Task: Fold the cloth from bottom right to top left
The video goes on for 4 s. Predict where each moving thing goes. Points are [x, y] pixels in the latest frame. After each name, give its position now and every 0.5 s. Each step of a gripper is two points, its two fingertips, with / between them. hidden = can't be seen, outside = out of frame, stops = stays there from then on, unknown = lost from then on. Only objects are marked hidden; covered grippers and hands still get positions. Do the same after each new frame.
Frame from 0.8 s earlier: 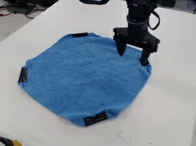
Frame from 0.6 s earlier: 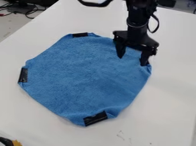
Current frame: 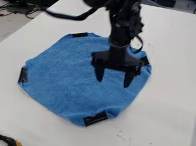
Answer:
blue cloth: [85, 76] [85, 76] [85, 76] [85, 76] [85, 76] [85, 75] [87, 66] [87, 62] [86, 59]
black robot gripper: [100, 82]/[126, 87] [88, 111]/[116, 114] [96, 117]/[117, 119] [102, 122]/[116, 123] [104, 122]/[109, 122] [105, 113]/[110, 113] [106, 79]/[109, 79] [103, 63]/[107, 64] [99, 61]/[103, 61]

